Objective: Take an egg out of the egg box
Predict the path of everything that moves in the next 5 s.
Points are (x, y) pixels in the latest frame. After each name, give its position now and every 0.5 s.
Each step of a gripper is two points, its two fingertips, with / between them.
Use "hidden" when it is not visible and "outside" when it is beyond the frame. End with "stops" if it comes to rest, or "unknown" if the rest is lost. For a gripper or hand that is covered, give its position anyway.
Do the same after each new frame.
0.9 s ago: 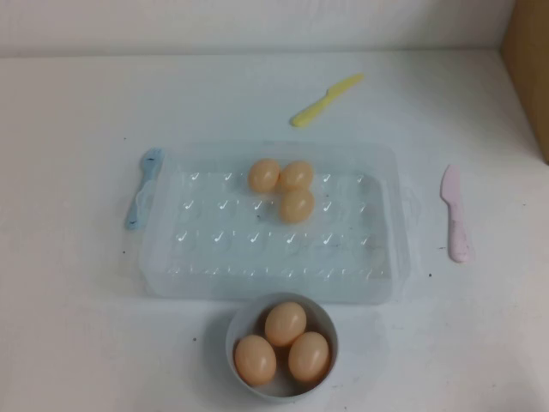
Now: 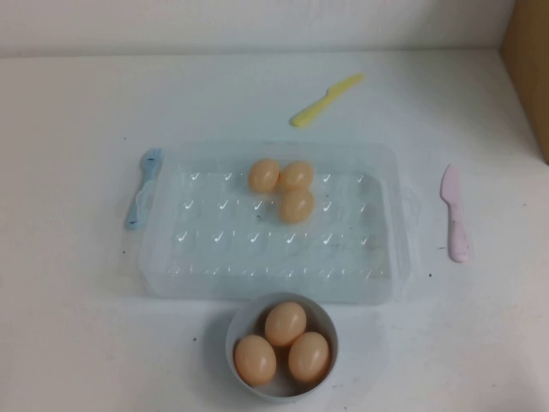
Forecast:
robot's right gripper: outside outside outside outside outside (516, 226)/(516, 226) (418, 187)/(418, 187) (309, 186)/(332, 172) (283, 215)/(320, 198) (278, 218)/(314, 203) (271, 187)/(301, 175)

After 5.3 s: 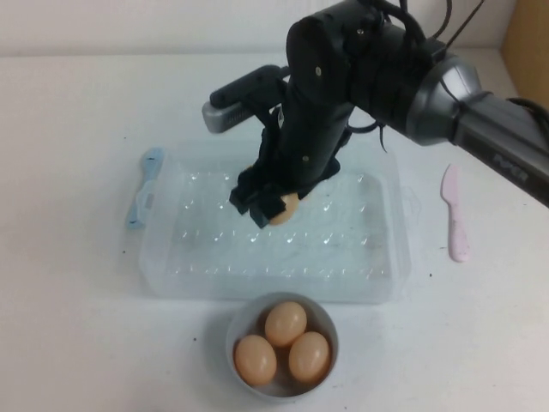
brown egg: (280, 205) hidden hidden (285, 374) stops
robot's right gripper: (261, 215)/(293, 194) (275, 357)/(309, 330) (260, 357)/(300, 326) (289, 299)/(301, 290) (376, 295)/(377, 294) (496, 340)/(496, 340) outside outside outside outside outside

